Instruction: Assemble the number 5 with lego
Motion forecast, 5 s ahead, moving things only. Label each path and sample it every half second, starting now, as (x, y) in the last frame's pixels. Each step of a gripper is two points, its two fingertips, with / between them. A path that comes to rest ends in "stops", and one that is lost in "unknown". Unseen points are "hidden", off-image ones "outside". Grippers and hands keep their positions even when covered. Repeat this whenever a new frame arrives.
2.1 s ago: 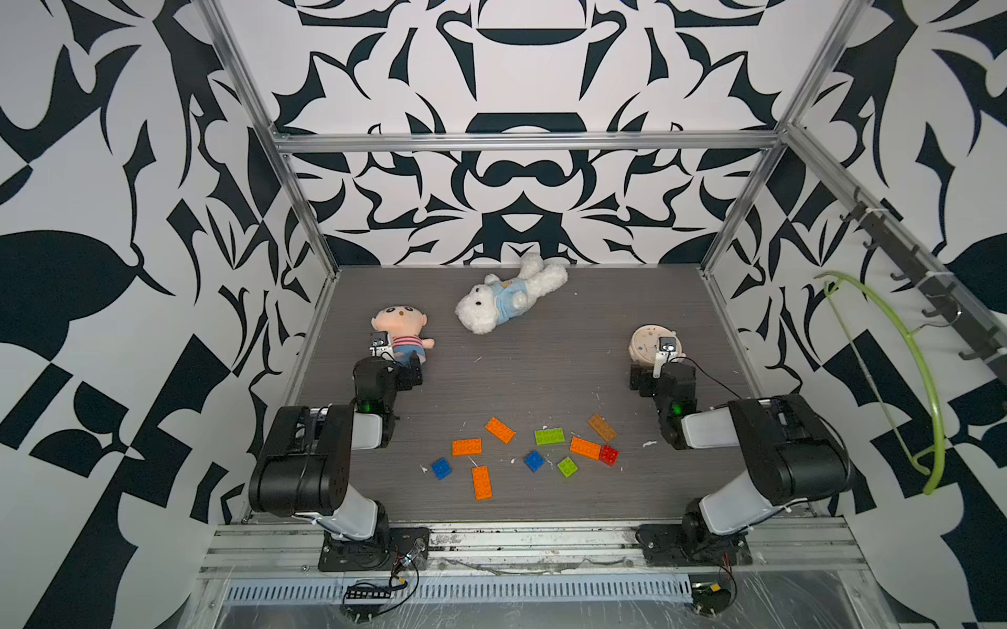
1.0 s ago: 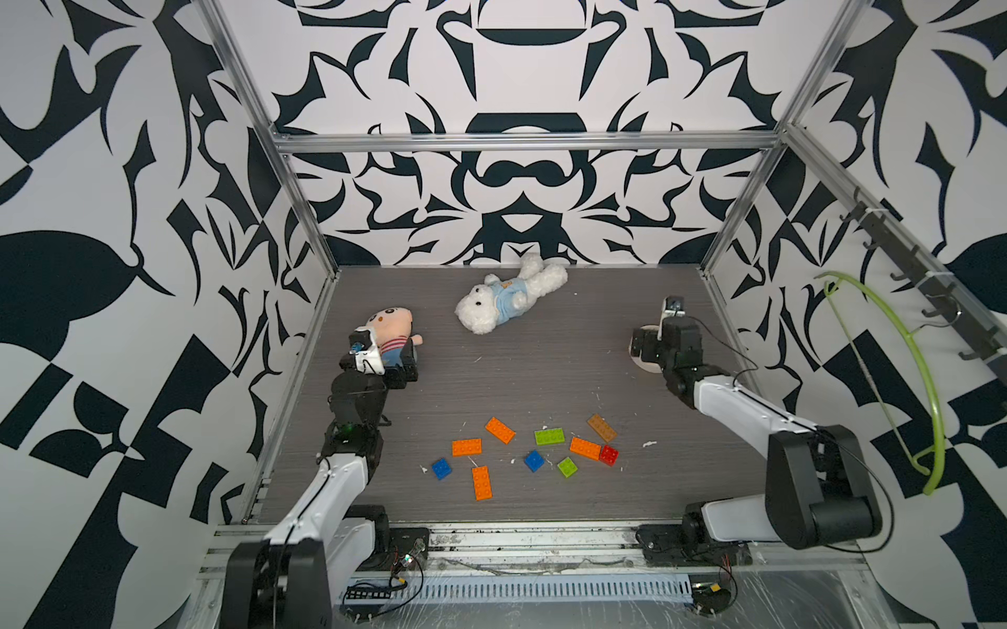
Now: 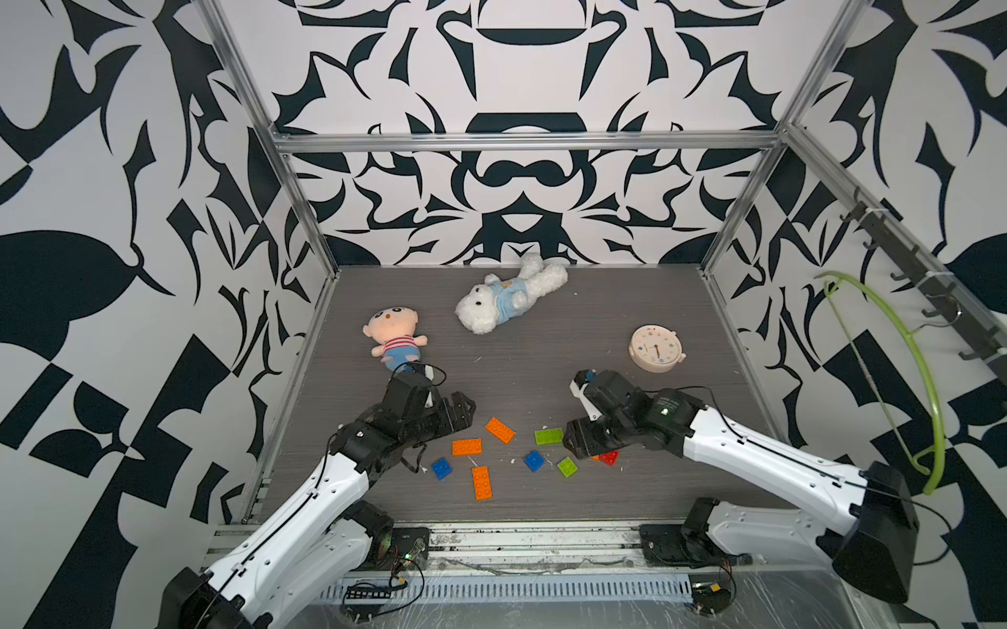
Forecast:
blue square lego brick: (533, 461) (533, 461) hidden hidden hidden hidden (562, 448) stops
green square lego brick: (568, 467) hidden hidden hidden hidden (596, 464) stops
left gripper: (461, 395)/(470, 421) (444, 396)/(455, 425) (456, 402)/(465, 430) (459, 405)/(468, 433) (452, 402)/(461, 430) (444, 399)/(454, 427) (447, 399)/(457, 428) (439, 397)/(451, 426) (429, 395)/(442, 425) stops
right gripper: (568, 428)/(576, 456) (522, 476)/(537, 505) (525, 467)/(538, 494) (523, 459)/(536, 486) (514, 454)/(526, 482) (505, 450)/(517, 478) (514, 428)/(522, 457) (497, 426)/(504, 455) (481, 428)/(488, 457) stops

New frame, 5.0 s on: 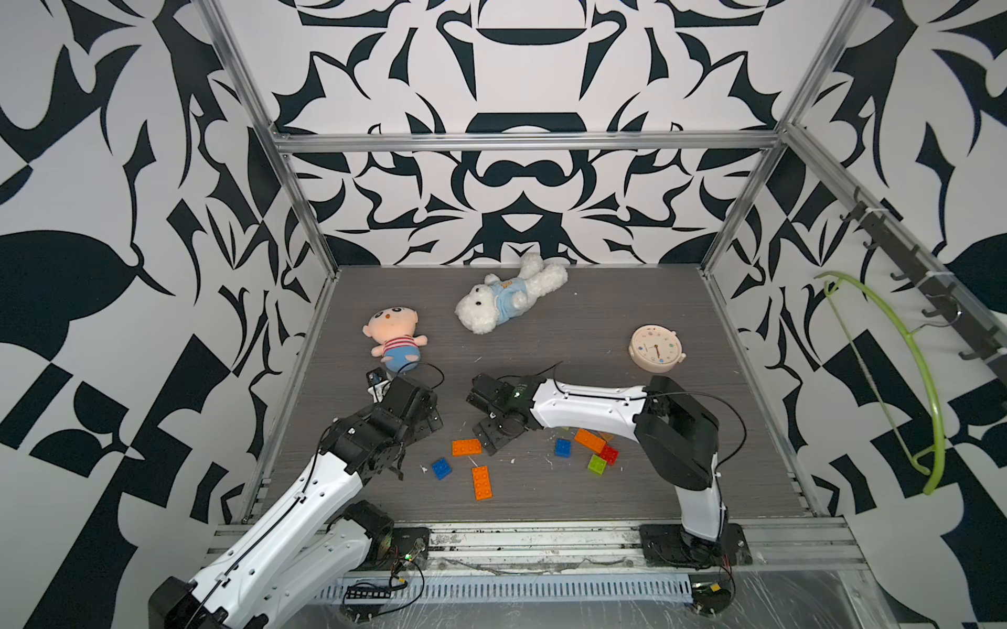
left gripper: (428, 395)/(441, 425) (428, 395)/(441, 425) (426, 395)/(439, 425) (433, 392)/(446, 421) (444, 387)/(459, 415) (441, 387)/(455, 414) (453, 389)/(465, 418) (479, 395)/(488, 424) (501, 401)/(508, 429) (511, 403)/(517, 431) (516, 403)/(522, 431)
right gripper: (477, 428)/(493, 453) (478, 426)/(494, 450) (477, 421)/(491, 447) (488, 410)/(498, 433) (498, 397)/(500, 417) (494, 399)/(496, 421) (509, 397)/(512, 423) (540, 403)/(543, 430) (543, 424)/(548, 450) stops

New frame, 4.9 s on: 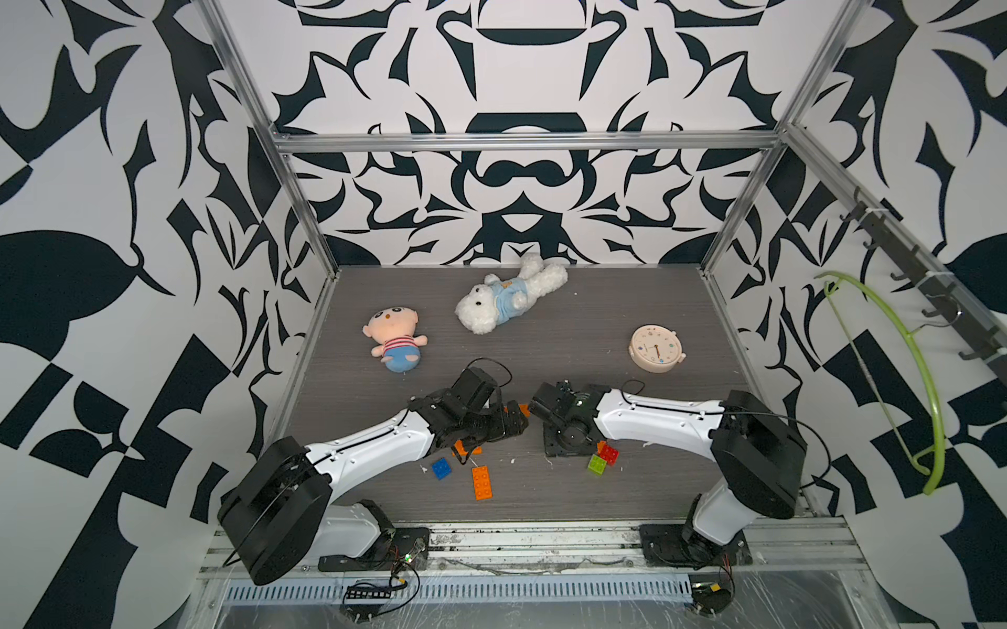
left gripper: (516, 403)/(522, 431) (512, 403)/(518, 431) (510, 404)/(516, 432) (508, 403)/(513, 432) (503, 402)/(511, 431) (478, 395)/(489, 421) (469, 392)/(482, 417) stops
right gripper: (546, 431)/(549, 456) (546, 432)/(549, 456) (546, 433)/(549, 456) (544, 430)/(547, 452) (538, 422)/(541, 444) (518, 405)/(523, 426) (509, 397)/(515, 416) stops

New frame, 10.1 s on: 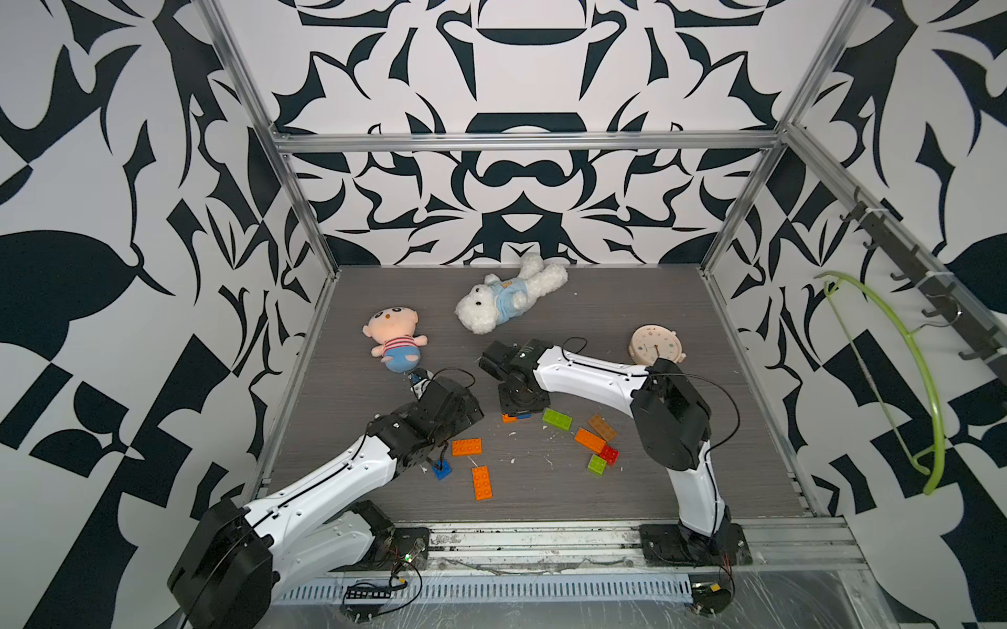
left gripper: (467, 390)/(481, 417) (465, 392)/(479, 419) (464, 393)/(478, 420) (467, 393)/(481, 420) (472, 392)/(486, 419) (475, 392)/(488, 418) (474, 391)/(487, 418) (471, 390)/(485, 417) (464, 392)/(476, 418) (434, 403)/(447, 428) (393, 403)/(404, 426)
right gripper: (504, 395)/(508, 415) (503, 395)/(508, 415) (502, 395)/(507, 415) (503, 395)/(508, 416) (505, 393)/(510, 415) (504, 390)/(510, 414) (503, 390)/(509, 414) (502, 391)/(507, 415) (500, 390)/(506, 416) (491, 396)/(498, 423) (448, 431)/(458, 459)

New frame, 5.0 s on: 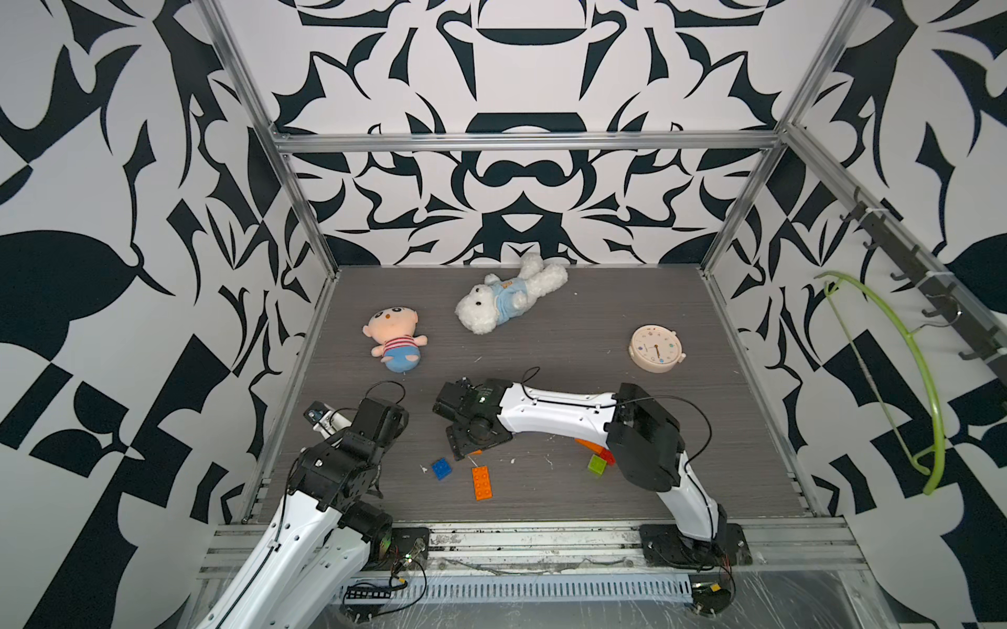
orange long lego brick: (469, 448) (475, 449) (481, 450) (492, 450) (516, 444) stops
left gripper: (393, 403)/(404, 426) (394, 403)/(405, 427) (394, 404)/(405, 427) (403, 401)/(415, 426) (437, 390)/(454, 417) (440, 390)/(457, 417) (427, 447)/(458, 443) (426, 478)/(463, 458) (433, 474)/(462, 459) stops
right gripper: (448, 431)/(458, 459) (453, 434)/(461, 460) (457, 436)/(465, 461) (468, 437)/(474, 460) (494, 431)/(498, 453) (489, 429)/(493, 454) (487, 418)/(492, 446) (498, 411)/(502, 439) (510, 408)/(514, 435) stops

